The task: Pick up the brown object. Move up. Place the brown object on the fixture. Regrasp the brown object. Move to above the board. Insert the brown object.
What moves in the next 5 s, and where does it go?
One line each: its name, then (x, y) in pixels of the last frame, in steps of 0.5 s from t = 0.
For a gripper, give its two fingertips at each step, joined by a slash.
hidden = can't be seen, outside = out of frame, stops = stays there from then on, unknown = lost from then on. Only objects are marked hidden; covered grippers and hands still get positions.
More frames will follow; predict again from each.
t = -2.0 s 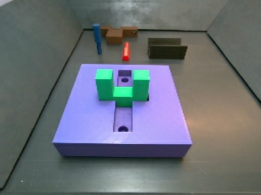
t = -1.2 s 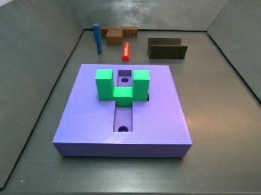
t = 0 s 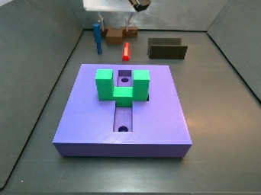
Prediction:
brown T-shaped block: (116, 34) (116, 34) (116, 34) (115, 34) (116, 34) (116, 34) (115, 32) (114, 23) (115, 21) (120, 13) (127, 6)
gripper: (126, 29)/(104, 29) (125, 39)/(104, 39) (125, 42)/(104, 41) (119, 42)/(109, 41) (120, 42)/(110, 41) (120, 42)/(111, 42) (119, 40)/(109, 39) (118, 30)/(108, 30) (119, 28)/(109, 27) (123, 19)/(113, 19) (131, 3)/(119, 3)

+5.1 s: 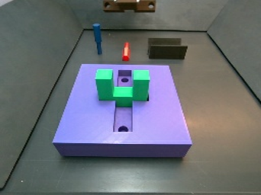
brown T-shaped block: (128, 4) (137, 4) (146, 3) (155, 3) (163, 15) (172, 28) (176, 36) (174, 38) (171, 41) stops
gripper: (133, 1)/(121, 1) outside outside outside (173, 5)/(159, 5) (180, 23)/(168, 23) (187, 34)/(175, 35) (186, 35)/(174, 36) (180, 40)/(168, 41) (180, 40)/(168, 41) (191, 35)/(163, 37)

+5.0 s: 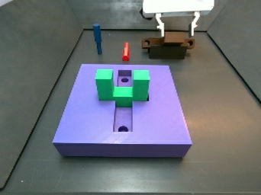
gripper: (191, 35)/(163, 37) (193, 27)/(165, 28) (191, 21)/(164, 19) (192, 21)/(165, 19) (195, 21)/(168, 19) (195, 19)/(167, 18) (193, 24)/(164, 23) (188, 32)/(161, 31) (188, 35)/(161, 35) (186, 37)/(160, 38) (184, 40)/(159, 40)

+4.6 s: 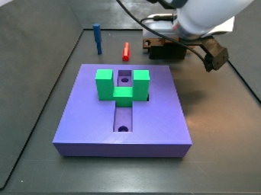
brown T-shaped block: (170, 42) (170, 42) (170, 41) (169, 40) (168, 40) (170, 24) (175, 0) hidden hidden (163, 0) (150, 0)
gripper: (185, 38)/(160, 39) (184, 40)/(159, 40) (176, 39)/(164, 39) (176, 40)/(165, 39) (175, 40)/(163, 40) (179, 25)/(167, 25) outside outside outside outside outside

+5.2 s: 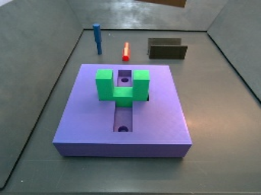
brown T-shaped block: (143, 0) (133, 0) (131, 2) (130, 16) (129, 29) (128, 42) (126, 55) (123, 67) (121, 81) (121, 89) (125, 90)
gripper: outside outside outside outside (126, 5)/outside (125, 18)/(124, 10) (124, 34)/(124, 24) (124, 48)/(125, 38) (122, 62)/(124, 51) (122, 74)/(125, 63) (126, 74)/(127, 63)

